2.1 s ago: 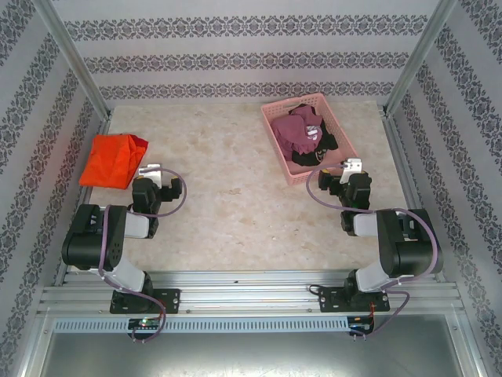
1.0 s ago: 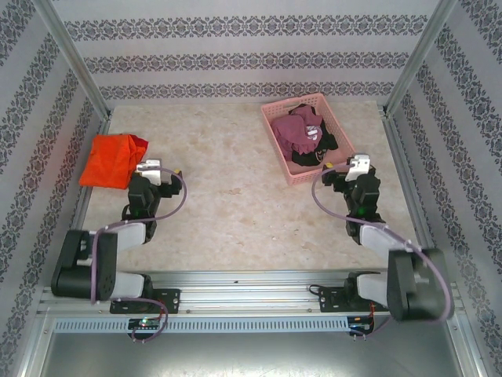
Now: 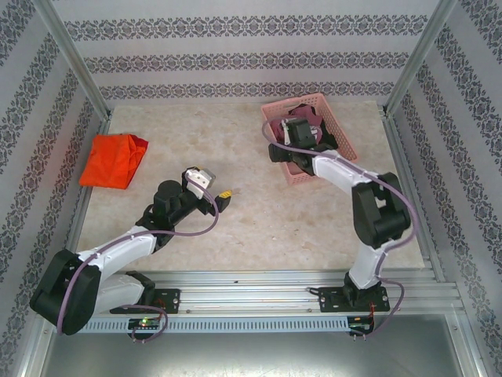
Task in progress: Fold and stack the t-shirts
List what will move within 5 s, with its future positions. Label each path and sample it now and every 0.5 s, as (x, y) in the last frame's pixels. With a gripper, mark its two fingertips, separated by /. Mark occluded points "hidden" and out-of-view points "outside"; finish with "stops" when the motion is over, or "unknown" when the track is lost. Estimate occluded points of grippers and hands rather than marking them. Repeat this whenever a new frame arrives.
mauve t-shirt with star print: (296, 132) (306, 132) (336, 133) (362, 134) (361, 133) (360, 132) (340, 138) (306, 149) (275, 164) (255, 191) (253, 191)
pink plastic basket: (309, 137) (318, 138) (346, 141) (371, 142) (372, 140) stops
black t-shirt: (313, 139) (321, 140) (347, 142) (369, 142) stops
robot's left gripper: (207, 172)/(229, 190) (209, 174)/(230, 193) (210, 176)/(231, 195) (211, 177)/(231, 195) (220, 178)/(239, 198) (231, 180)/(248, 202) (231, 179)/(249, 199) (230, 175)/(249, 194) (226, 170)/(247, 186) (209, 175)/(235, 180) (207, 199)/(229, 188)
robot's right gripper: (274, 150)/(293, 147) (283, 151)/(284, 151) (320, 150)/(321, 150) (340, 145)/(341, 145) (338, 130)/(361, 130) (361, 139)/(371, 143) (361, 107)/(361, 107) (326, 92)/(327, 92) (278, 122)/(279, 122) (266, 153)/(289, 146) (265, 206)/(284, 203)

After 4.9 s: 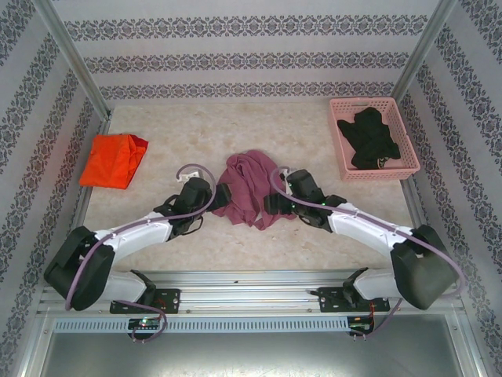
mauve t-shirt with star print: (253, 191) (252, 190) (252, 189) (252, 190) (252, 190) (252, 190) (245, 190) (238, 191) stops
robot's left gripper: (201, 198)/(225, 190) (223, 197)/(235, 187) (223, 206)/(236, 193) (232, 203)/(240, 194) (236, 194)/(236, 194) (231, 192)/(231, 192) (209, 177)/(209, 177) (197, 179)/(197, 179) (186, 197)/(200, 183) (188, 228)/(201, 214) (199, 222)/(204, 217)
robot's right gripper: (267, 201)/(288, 198) (270, 209)/(280, 208) (276, 204)/(276, 204) (276, 205)/(276, 205) (262, 211)/(273, 206) (264, 217)/(266, 216) (287, 189)/(288, 189) (263, 221)/(277, 216) (268, 222)/(268, 222) (263, 220)/(263, 220) (263, 219)/(263, 219)

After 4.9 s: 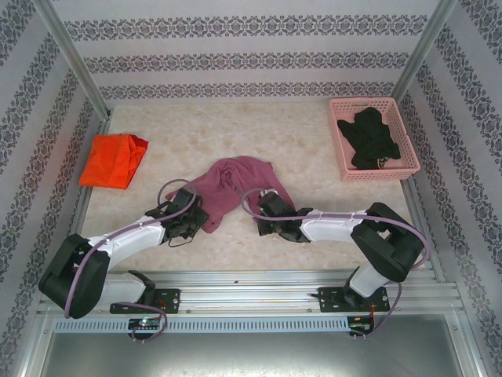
mauve t-shirt with star print: (237, 191) (237, 191) (235, 188) (251, 191) (250, 185) (246, 126) (243, 120) (241, 166) (240, 168) (239, 170) (237, 174)
robot's left gripper: (198, 224)/(204, 217) (202, 215)/(202, 215) (195, 191)/(195, 191) (168, 155)/(168, 155) (178, 125)/(178, 125) (149, 26)/(149, 26) (162, 143)/(162, 143) (153, 200)/(173, 181) (177, 196)/(197, 180) (175, 219)/(194, 202) (159, 219)/(174, 200)
robot's right gripper: (263, 219)/(263, 219) (264, 219)/(264, 219) (280, 197)/(280, 197) (322, 169)/(322, 169) (315, 135)/(315, 135) (318, 41)/(318, 41) (311, 154)/(311, 154) (304, 190)/(323, 195) (281, 190)/(299, 195) (278, 182)/(295, 188) (275, 180)/(293, 185)

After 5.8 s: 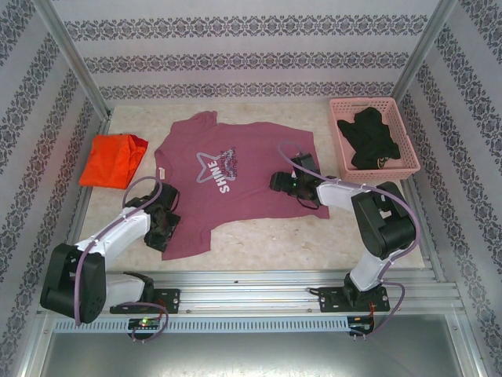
robot's left gripper: (163, 244)/(172, 226) (166, 242)/(168, 237) (162, 245)/(167, 235) (167, 233)/(167, 233) (166, 234)/(166, 234) (168, 232)/(168, 232) stops
robot's right gripper: (274, 182)/(292, 188) (276, 181)/(294, 186) (279, 183)/(297, 188) (288, 187)/(306, 193) (322, 215)/(332, 223) (327, 220)/(331, 223) (327, 215)/(327, 215) (318, 217)/(325, 221) (316, 205)/(326, 211) (318, 215)/(327, 220) (319, 217)/(329, 223)

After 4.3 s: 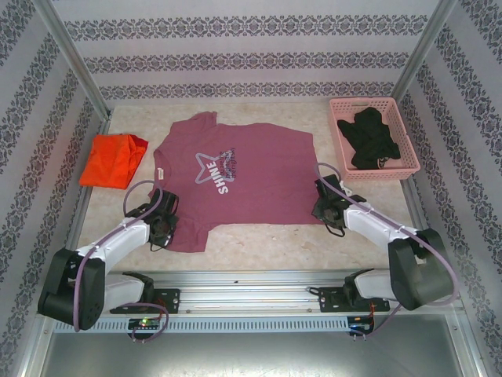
mauve t-shirt with star print: (234, 181) (234, 181) (234, 181) (234, 181) (234, 181) (234, 181) (234, 181) (234, 181) (236, 174) (237, 167) (236, 166)
robot's left gripper: (168, 231)/(168, 231) (168, 231)/(168, 231) (168, 231)/(168, 231) (168, 230)/(168, 230) (168, 229)/(168, 229) (168, 228)/(168, 228) (167, 228)/(167, 228) (160, 225)/(160, 225) (156, 199)/(156, 199) (159, 178)/(159, 178) (160, 168)/(160, 168)
robot's right gripper: (320, 211)/(329, 216) (317, 216)/(328, 222) (319, 217)/(329, 223) (317, 216)/(327, 220) (320, 216)/(330, 223) (322, 221)/(331, 226) (323, 220)/(323, 220) (330, 219)/(330, 219) (338, 205)/(338, 205) (330, 185)/(330, 185) (326, 177)/(326, 177)

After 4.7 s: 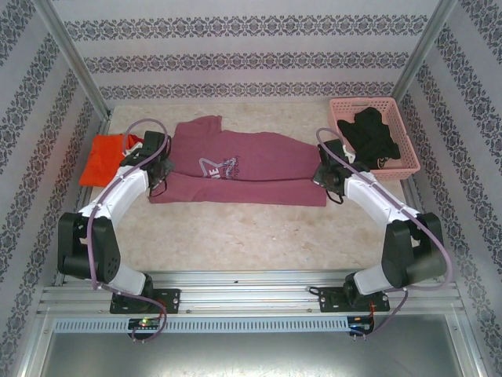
mauve t-shirt with star print: (236, 166) (236, 165) (235, 165) (235, 165) (235, 167) (234, 175) (234, 179) (234, 185) (234, 196) (234, 200) (234, 200)
robot's left gripper: (159, 172)/(159, 172) (162, 166)/(162, 166) (164, 168)/(164, 168) (156, 175)/(174, 160) (169, 192)/(185, 175) (166, 210)/(182, 192) (167, 170)/(184, 152) (169, 193)/(185, 176) (167, 212)/(183, 193) (165, 167)/(179, 152) (173, 157)/(180, 149)
robot's right gripper: (327, 179)/(327, 179) (323, 177)/(323, 177) (320, 176)/(320, 176) (313, 165)/(329, 173) (285, 183)/(301, 190) (294, 201)/(310, 208) (281, 170)/(298, 175) (280, 191)/(296, 196) (284, 208)/(300, 214) (280, 183)/(296, 188) (277, 183)/(293, 188)

